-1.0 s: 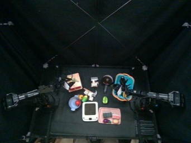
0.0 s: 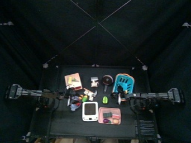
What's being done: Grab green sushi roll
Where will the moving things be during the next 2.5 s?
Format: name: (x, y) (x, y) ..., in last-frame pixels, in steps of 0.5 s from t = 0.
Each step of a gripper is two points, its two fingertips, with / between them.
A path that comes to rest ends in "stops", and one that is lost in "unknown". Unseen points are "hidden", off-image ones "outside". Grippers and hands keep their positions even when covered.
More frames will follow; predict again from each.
right gripper: (118, 84)/(121, 85) (115, 93)/(118, 93) (108, 112)/(108, 109) (107, 114)/(109, 110) (108, 117)/(108, 111) (108, 119)/(108, 112)

